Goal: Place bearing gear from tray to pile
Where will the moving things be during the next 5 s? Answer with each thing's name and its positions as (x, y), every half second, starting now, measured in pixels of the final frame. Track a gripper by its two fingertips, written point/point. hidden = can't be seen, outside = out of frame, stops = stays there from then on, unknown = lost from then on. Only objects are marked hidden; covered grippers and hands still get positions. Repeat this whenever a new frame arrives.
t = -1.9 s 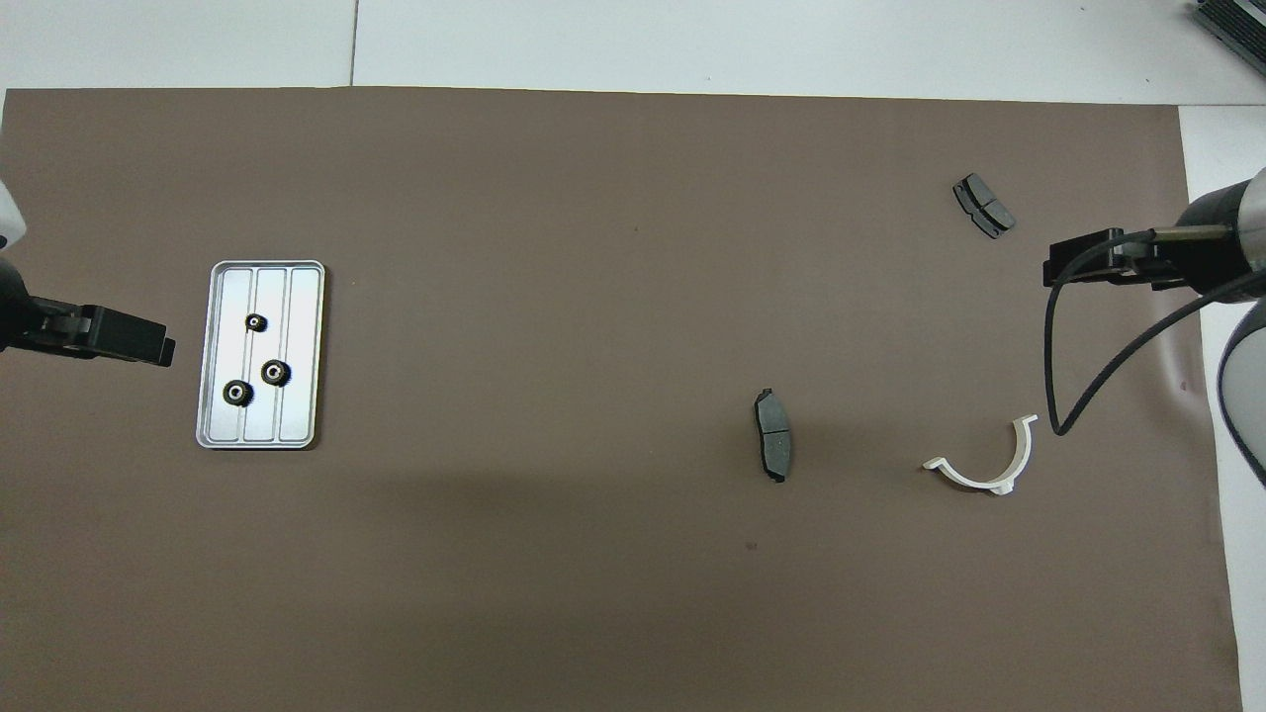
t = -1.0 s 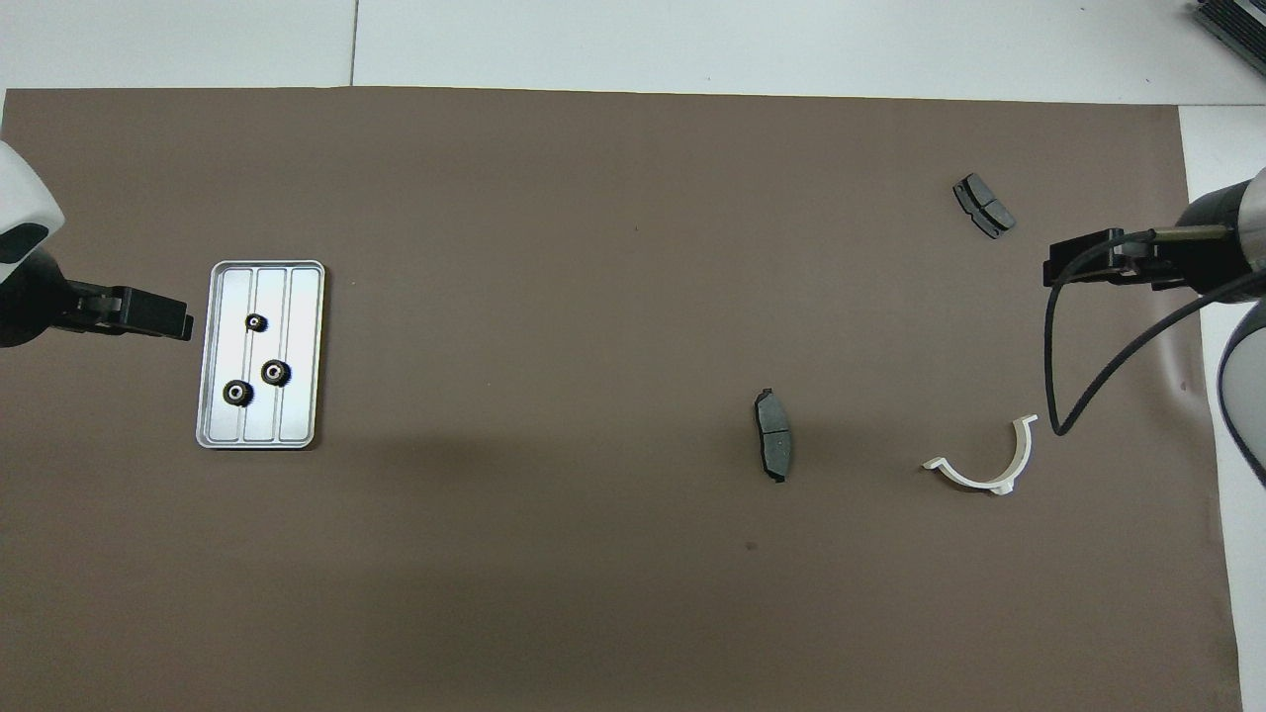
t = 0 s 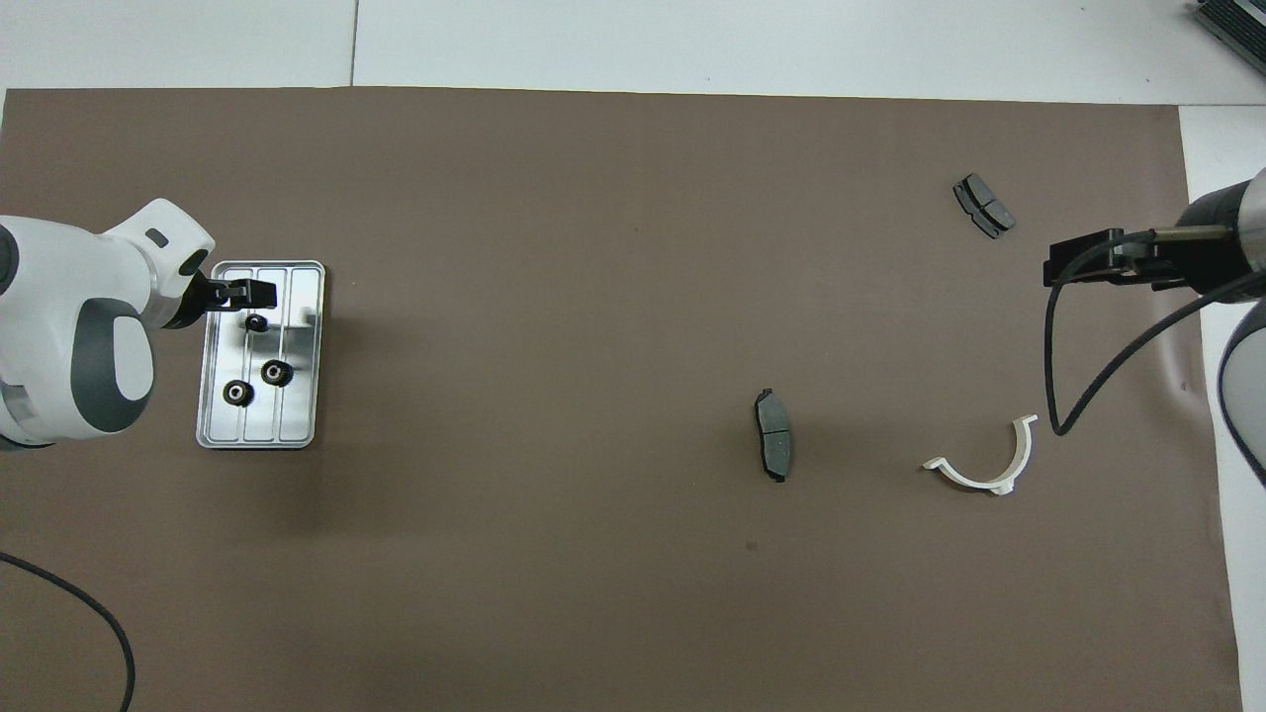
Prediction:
small black bearing gear: (255, 322) (255, 322) (255, 322) (246, 313) (329, 301) (431, 299) hidden hidden (619, 314) stops
robot's left gripper: (264, 296)/(198, 301) (269, 304)/(230, 307) (262, 306)/(241, 307) (252, 303)/(238, 304) (302, 274)/(288, 276) (549, 310)/(535, 314) (618, 306)/(606, 311) (623, 296)/(608, 302) (609, 273)/(554, 298) (377, 240)/(311, 288) (282, 292)/(227, 345)
robot's right gripper: (1156, 276)/(1054, 273) (1156, 276)/(1054, 273) (1156, 276)/(1054, 273) (1156, 276)/(1054, 273) (1156, 276)/(1054, 273) (1158, 277)/(1055, 274) (1186, 286)/(1084, 278) (1174, 298)/(1075, 280) (1110, 274)/(1017, 275) (951, 219)/(866, 231) (773, 201)/(696, 208)

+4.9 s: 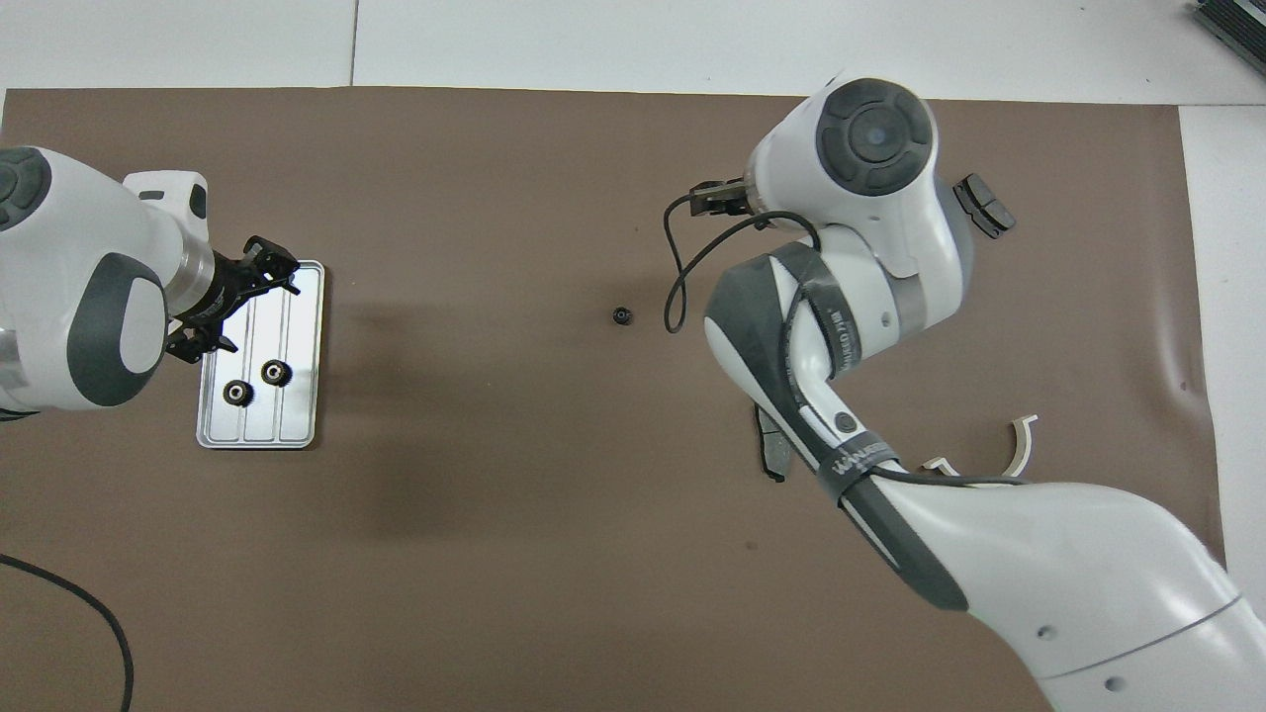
black bearing gear: (275, 372) (275, 372) (275, 372) (275, 372) (277, 368) (266, 325) (267, 287) (329, 256) hidden hidden hidden
robot's left gripper: (287, 287)/(230, 340) (283, 322)/(240, 372) (289, 331)/(251, 377) (292, 343)/(260, 381) (282, 352)/(266, 372) (269, 317)/(249, 335) (278, 273)/(252, 288) (328, 241)/(299, 253) (471, 241)/(443, 247) (633, 273)/(608, 277) (649, 283)/(625, 287)
robot's right gripper: (795, 196)/(717, 204) (672, 235)/(601, 238) (647, 255)/(578, 256) (653, 283)/(598, 285) (649, 294)/(608, 296) (632, 307)/(603, 307) (625, 315)/(609, 315) (637, 309)/(620, 309) (766, 238)/(748, 238) (906, 226)/(888, 225) (991, 240)/(973, 237)

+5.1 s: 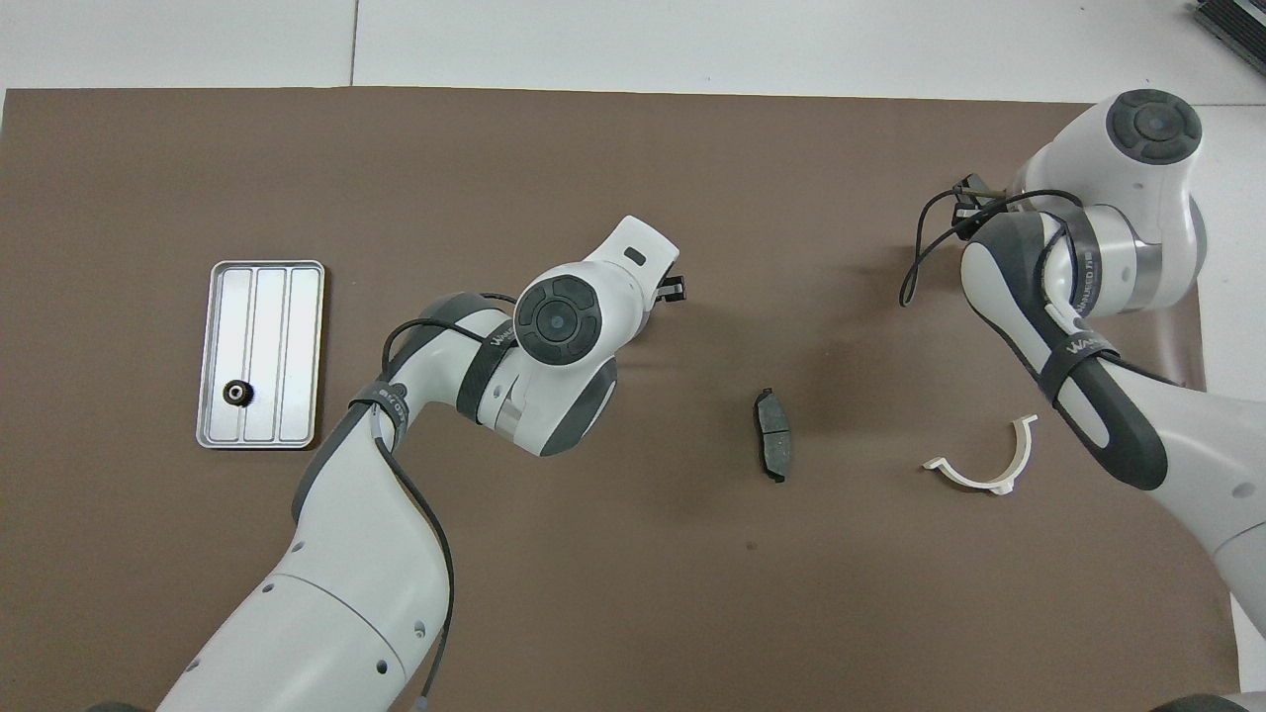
black bearing gear: (237, 392) (237, 392) (237, 392) (237, 392) (237, 392) (237, 392) (237, 392) (241, 377) (252, 324) (314, 290) (430, 278)
robot's left gripper: (653, 285)/(624, 290) (615, 256)/(545, 279) (331, 255)/(254, 285) (237, 332)/(168, 363) (261, 375)/(208, 402) (259, 373)/(214, 395) (261, 373)/(218, 394) (253, 372)/(229, 382) (257, 306)/(230, 314) (320, 267)/(291, 277) (430, 250)/(400, 257)
robot's right gripper: (994, 244)/(977, 240) (1011, 260)/(948, 247) (911, 222)/(841, 210) (754, 250)/(684, 243) (685, 312)/(625, 313) (679, 310)/(627, 315) (674, 298)/(624, 305) (663, 294)/(614, 301) (660, 296)/(626, 302) (654, 297)/(630, 300) (694, 272)/(670, 274)

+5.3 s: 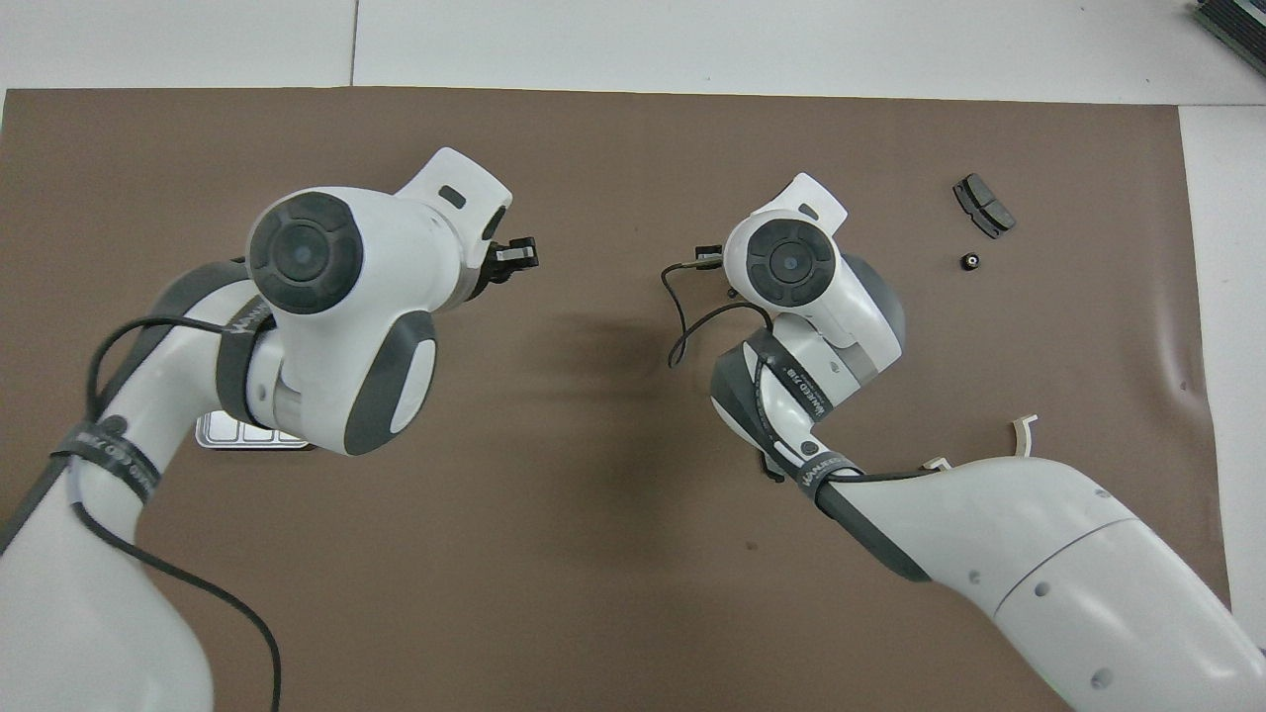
black bearing gear: (498, 271) hidden hidden (657, 297) (657, 297) (657, 297) (657, 297) hidden hidden hidden hidden
robot's left gripper: (514, 259)/(486, 263) (645, 262)/(620, 268) (677, 285)/(641, 294) (622, 243)/(551, 265) (372, 238)/(289, 242) (213, 253)/(124, 243) (192, 293)/(90, 273) (181, 332)/(76, 309) (179, 337)/(72, 319) (181, 348)/(74, 331) (170, 350)/(63, 335)
robot's right gripper: (765, 249)/(741, 250) (857, 254)/(833, 253) (944, 260)/(917, 257) (964, 315)/(938, 309) (960, 330)/(921, 318) (937, 303)/(882, 285) (808, 247)/(753, 238) (713, 267)/(663, 273) (687, 278)/(643, 287) (674, 285)/(636, 293) (679, 285)/(650, 290)

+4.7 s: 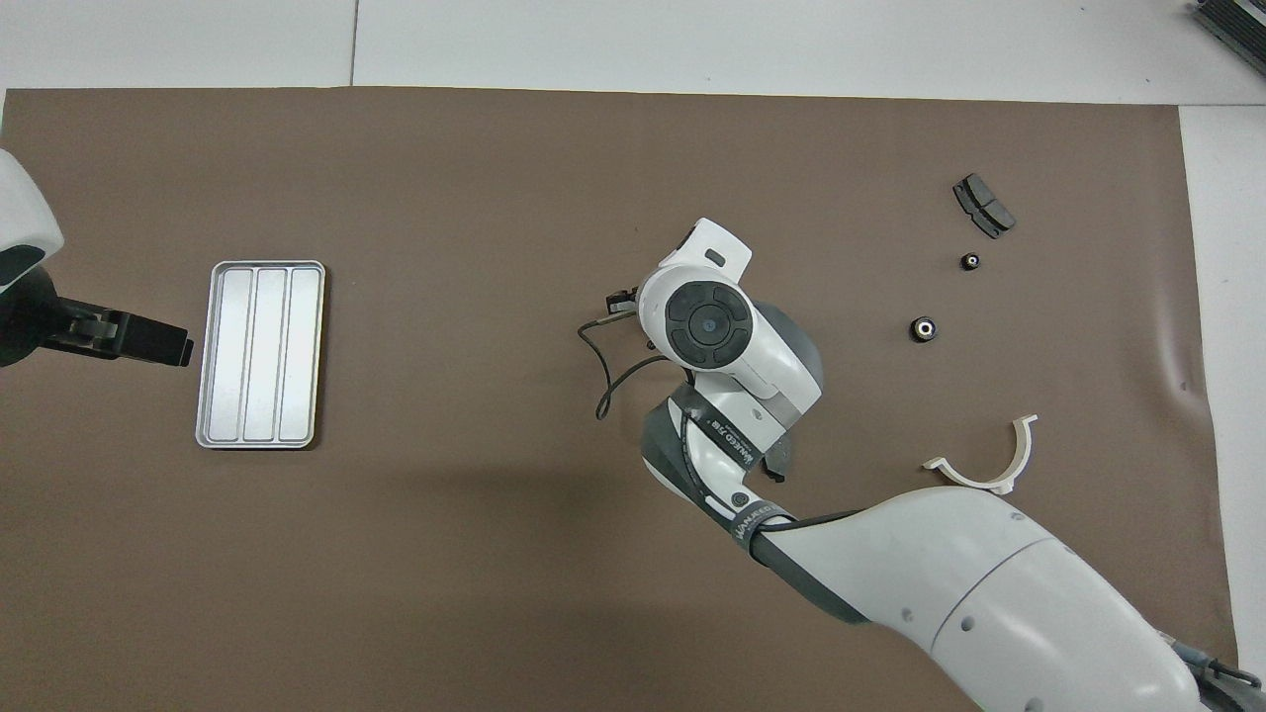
robot's right gripper: (678, 284)/(643, 291) (677, 286)/(649, 290) (679, 286)/(655, 289) (782, 233)/(757, 235) (897, 207)/(871, 209) (917, 213)/(889, 214) (929, 216)/(882, 219) (986, 218)/(930, 214) (1094, 288)/(1023, 279) (1135, 343)/(1057, 328) (1158, 348)/(1079, 330)

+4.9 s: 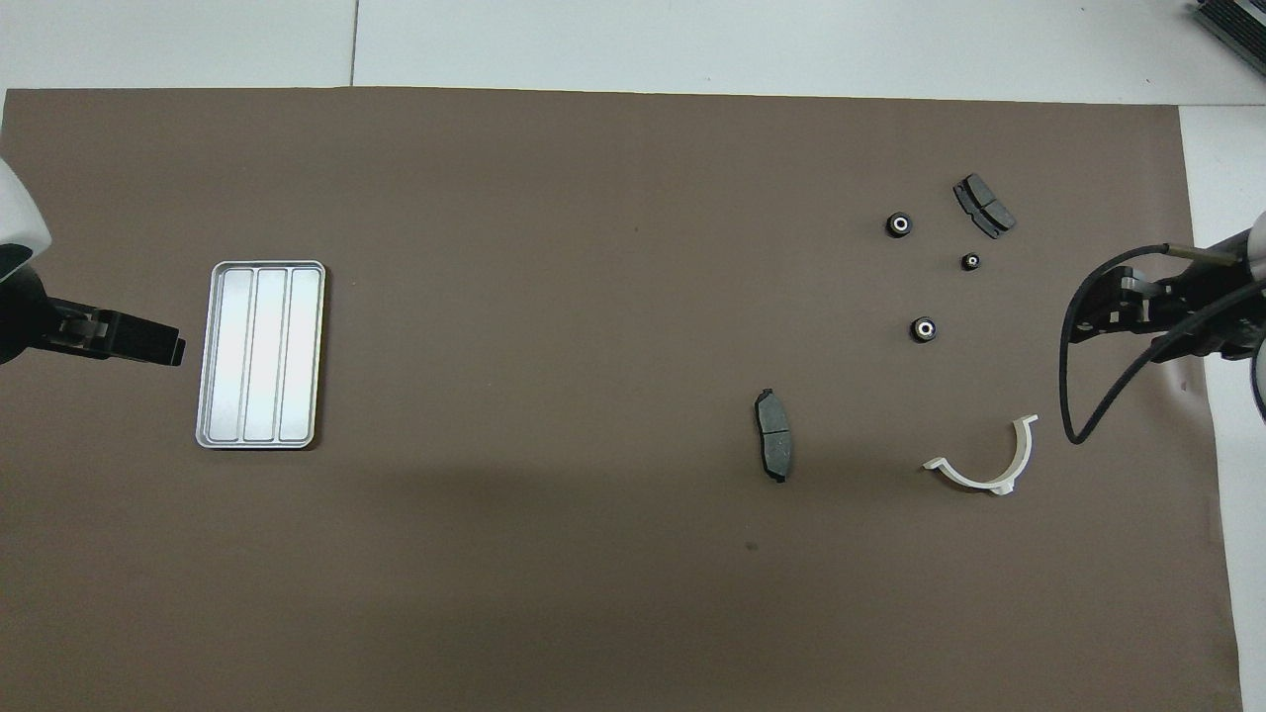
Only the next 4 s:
robot's right gripper: (1156, 348)/(1077, 330) (1193, 345)/(1110, 332) (1238, 324)/(1156, 308) outside/(1189, 314) (1242, 325)/(1143, 313) (1216, 311)/(1113, 307) (1208, 295)/(1096, 297) (1214, 314)/(1101, 316) unknown

